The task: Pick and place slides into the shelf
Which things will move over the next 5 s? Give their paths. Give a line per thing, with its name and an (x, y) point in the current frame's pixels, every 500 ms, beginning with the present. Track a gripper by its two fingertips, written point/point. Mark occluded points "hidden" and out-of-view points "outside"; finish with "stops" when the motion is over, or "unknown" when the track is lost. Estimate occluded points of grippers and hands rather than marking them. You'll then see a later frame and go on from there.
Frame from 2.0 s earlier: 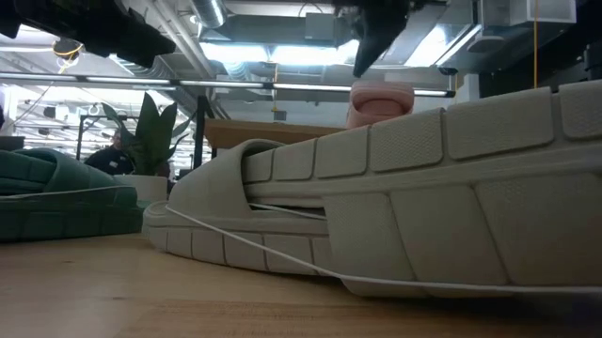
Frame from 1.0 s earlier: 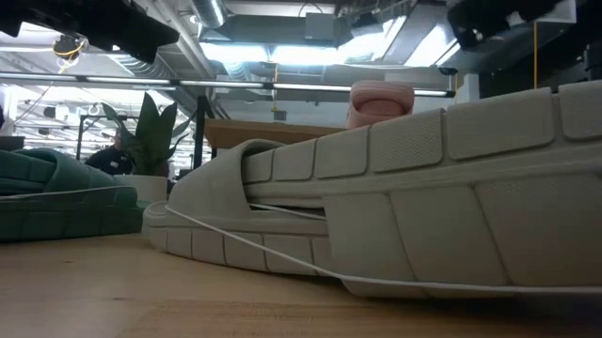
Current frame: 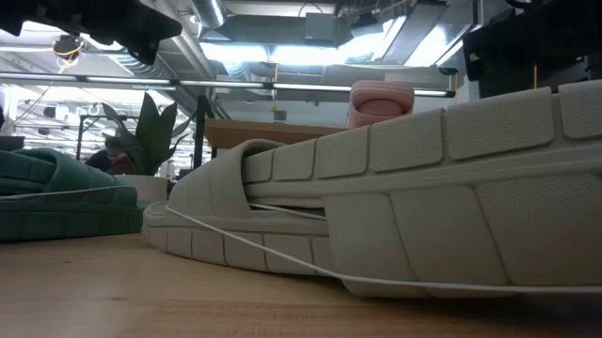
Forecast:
robot's left gripper: (177, 30)/(177, 30) (177, 31)/(177, 31) (173, 46)/(173, 46) (172, 49)/(172, 49) (172, 49)/(172, 49) (171, 49)/(171, 49) (171, 49)/(171, 49) (171, 49)/(171, 49) (169, 53)/(169, 53) stops
robot's right gripper: (474, 29)/(456, 38) (397, 5)/(383, 12) (316, 19)/(310, 21) (303, 28)/(292, 30) (321, 70)/(298, 59) (327, 91)/(306, 66) (326, 65)/(302, 49) (318, 34)/(296, 32) (292, 94)/(273, 74) (298, 114)/(279, 92) (286, 144)/(271, 117)

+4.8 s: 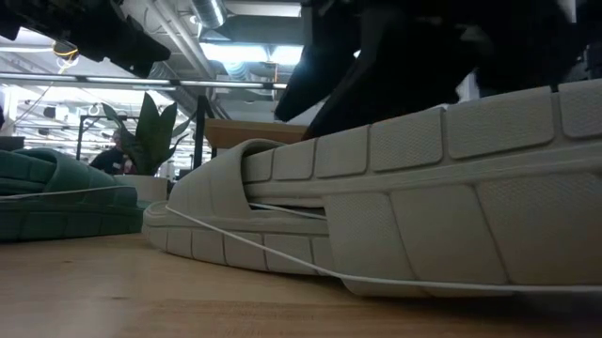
beige pair of slides: (400, 202) (399, 203) (397, 203) (396, 204) (395, 204) (394, 204) (399, 199) (403, 134) (360, 30) (306, 3) (310, 10)
robot's right gripper: (291, 141)/(274, 113) (288, 146)/(271, 118) (288, 149)/(269, 122) (274, 175)/(261, 141) (272, 175)/(263, 148) (269, 168)/(265, 157) (269, 169)/(268, 168) (286, 84)/(285, 84) outside outside outside

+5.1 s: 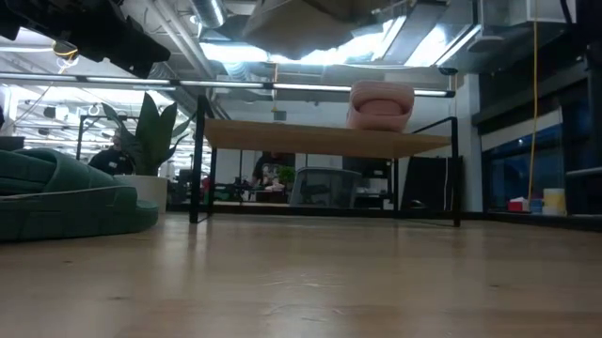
beige pair of slides: (310, 11) (304, 24) (300, 43) (303, 69) (317, 82) (329, 87) (339, 90) (339, 92) (339, 93) (338, 96) (335, 104)
pink pair of slides: (380, 107) (380, 107) (380, 107) (380, 107) (385, 107) (392, 107) stops
wooden shelf with black frame: (324, 152) (324, 152) (324, 152) (324, 152) (328, 152) (333, 152) stops
robot's right gripper: (292, 2)/(292, 2) (290, 21)/(290, 21) (291, 40)/(291, 40) (298, 70)/(298, 70) (318, 88)/(319, 88) (332, 92)/(332, 92) (333, 91)/(333, 91) (329, 91)/(329, 91) (325, 91)/(325, 91) stops

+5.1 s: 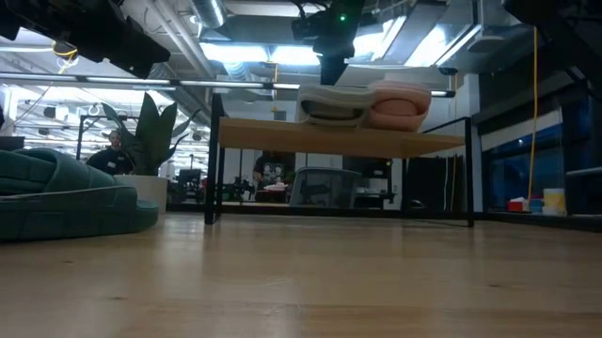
robot's left gripper: (165, 57)/(165, 57) (165, 57)/(165, 57) (165, 57)/(165, 57) (165, 57)/(165, 57) (165, 57)/(165, 57) (166, 55)/(166, 55) (166, 55)/(166, 55) (170, 44)/(170, 44) (178, 17)/(178, 17) outside (165, 7)/(165, 7)
robot's right gripper: (323, 91)/(324, 90) (319, 92)/(320, 92) (322, 94)/(323, 94) (320, 94)/(322, 94) (327, 72)/(329, 73) outside/(332, 7) (320, 5)/(317, 17) outside/(388, 15) outside stops

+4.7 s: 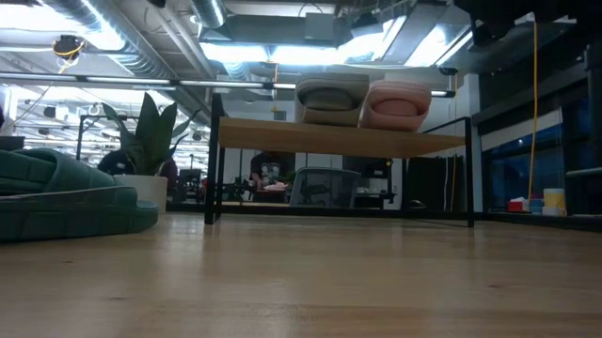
robot's left gripper: outside (140, 5)/(140, 5) (99, 71)/(99, 71) (105, 75)/(105, 75) (107, 87)/(107, 87) (123, 93)/(119, 93) (104, 102)/(70, 99) (67, 75)/(9, 72) (69, 116)/(18, 134) (69, 118)/(16, 135) (67, 120)/(13, 135)

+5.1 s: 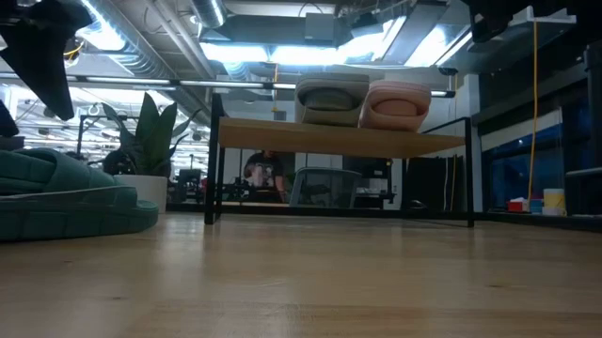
green pair of slides: (56, 198) (56, 198) (56, 198) (56, 198) (56, 196) (59, 176) (84, 108) (140, 40) (195, 34) (250, 28) (254, 36)
robot's left gripper: (70, 119)/(19, 135) (76, 140)/(34, 160) (83, 153)/(43, 175) (77, 158)/(49, 173) (60, 167)/(52, 171) (58, 158)/(57, 159) (99, 89)/(98, 89) (185, 5)/(184, 5) (243, 14)/(243, 13) (253, 34)/(253, 34) (253, 44)/(253, 44)
robot's right gripper: outside outside outside outside outside outside outside outside outside/(469, 7) outside/(470, 11) outside/(470, 13)

